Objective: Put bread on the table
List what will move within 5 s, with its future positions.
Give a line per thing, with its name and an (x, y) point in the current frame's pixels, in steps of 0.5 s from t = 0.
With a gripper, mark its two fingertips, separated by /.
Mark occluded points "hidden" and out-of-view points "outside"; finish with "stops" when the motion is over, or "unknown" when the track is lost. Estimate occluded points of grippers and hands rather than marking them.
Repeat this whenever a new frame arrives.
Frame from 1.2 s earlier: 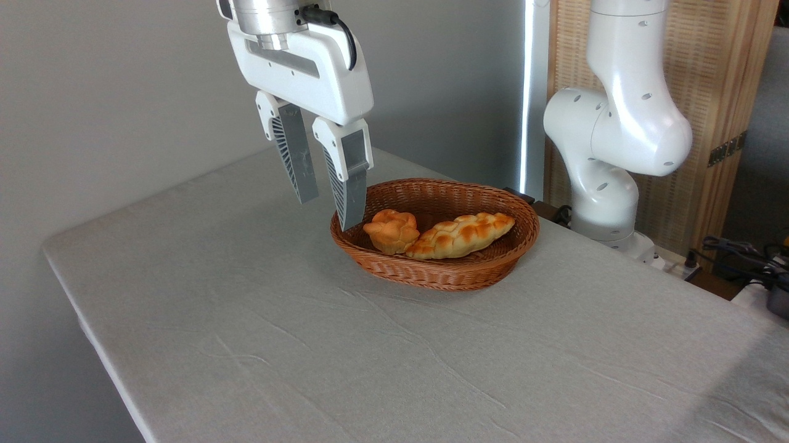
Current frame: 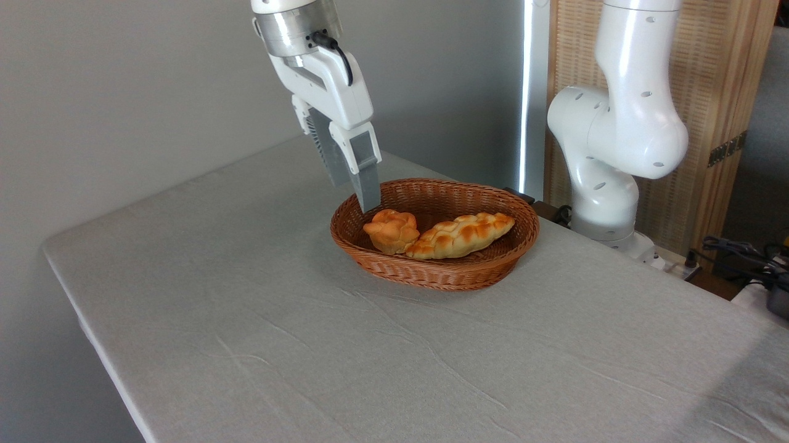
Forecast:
round orange bread roll: (391, 231) (391, 231) (391, 231) (391, 235) (391, 235) (391, 235) (378, 205) (327, 233) (293, 275) (286, 293) (282, 302)
robot gripper: (370, 209)/(340, 185) (387, 214)/(376, 191) (385, 228)/(381, 204) (388, 246)/(387, 221) (388, 243)/(388, 225) (388, 241)/(388, 228) (375, 208)/(376, 199) (324, 235)/(325, 225) (288, 277)/(292, 263) (278, 294)/(285, 269) (267, 278)/(261, 246)

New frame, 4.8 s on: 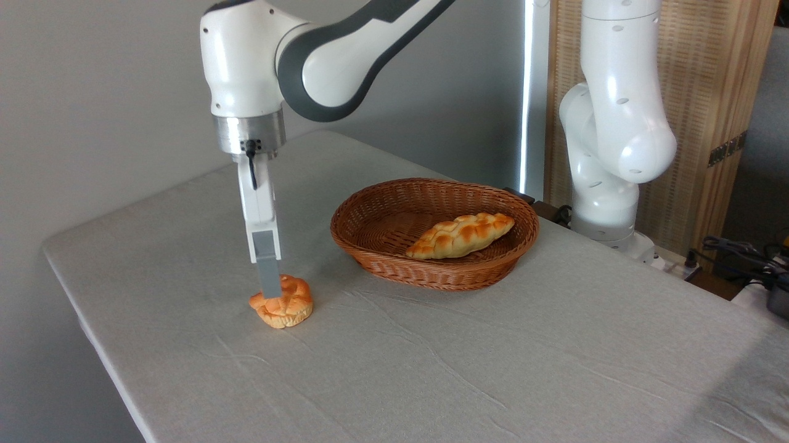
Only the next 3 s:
robot gripper: (271, 297)/(280, 263) (260, 250)/(233, 220) (285, 241)/(251, 212) (309, 233)/(269, 204) (329, 227)/(283, 198) (328, 229)/(282, 199) (321, 224)/(277, 194)

